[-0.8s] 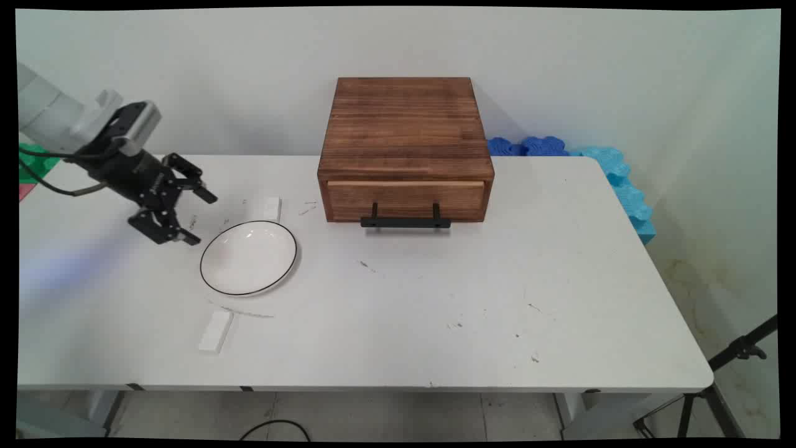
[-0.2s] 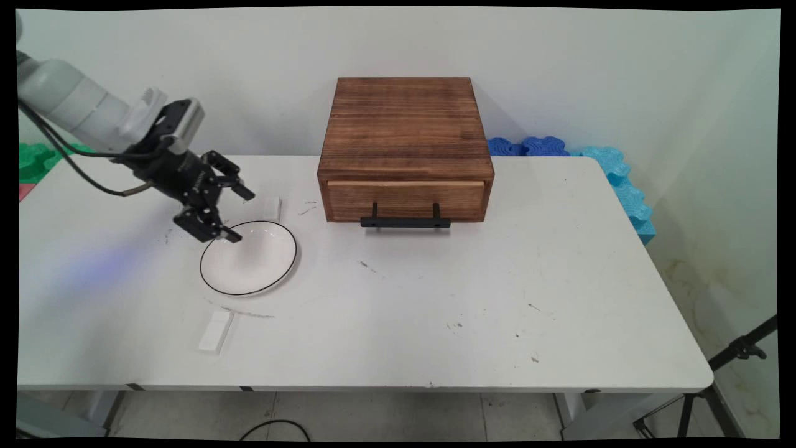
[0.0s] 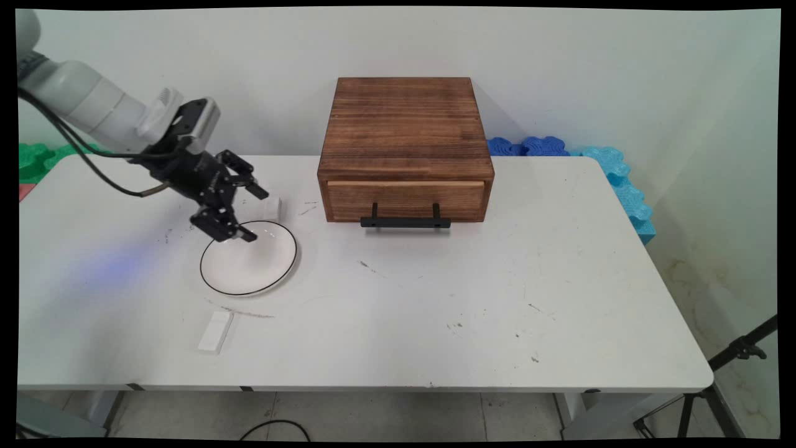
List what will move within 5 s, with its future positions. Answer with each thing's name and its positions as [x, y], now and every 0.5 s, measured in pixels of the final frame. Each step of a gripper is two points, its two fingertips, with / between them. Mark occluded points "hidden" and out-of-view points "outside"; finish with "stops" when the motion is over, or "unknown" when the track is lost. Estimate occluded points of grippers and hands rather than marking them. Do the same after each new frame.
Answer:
black robot gripper: [267, 195]/[255, 239] [302, 194]/[295, 237] [333, 197]/[328, 239] [356, 198]/[354, 241] [372, 200]/[373, 243] [385, 204]/[388, 246] [390, 208]/[393, 251] [393, 214]/[396, 255] [393, 219]/[398, 260] [392, 227]/[397, 268] [392, 236]/[397, 279]

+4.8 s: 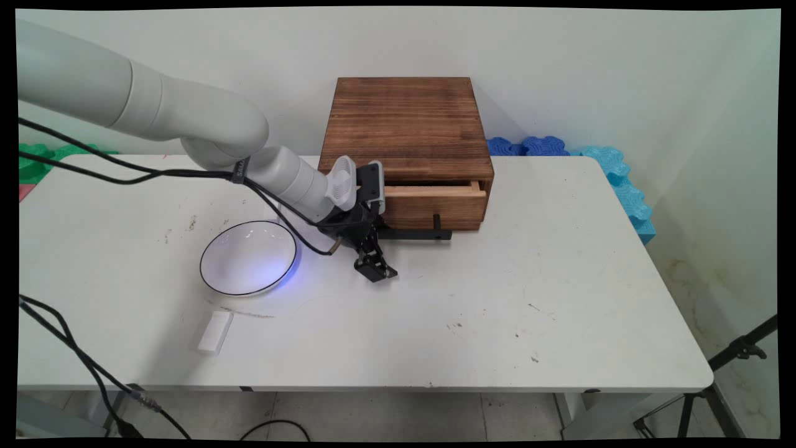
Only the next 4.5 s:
wooden drawer with black handle: [407, 209] [407, 214] [408, 219] [408, 225] [409, 231] [410, 237] [411, 244] [412, 250] [412, 257] [413, 263]
black robot gripper: [392, 231]/[397, 274] [391, 244]/[397, 288] [391, 256]/[397, 302] [392, 270]/[400, 318] [397, 281]/[404, 332] [400, 294]/[406, 348] [402, 308]/[406, 365] [402, 323]/[404, 383] [402, 338]/[401, 400] [400, 350]/[399, 414]

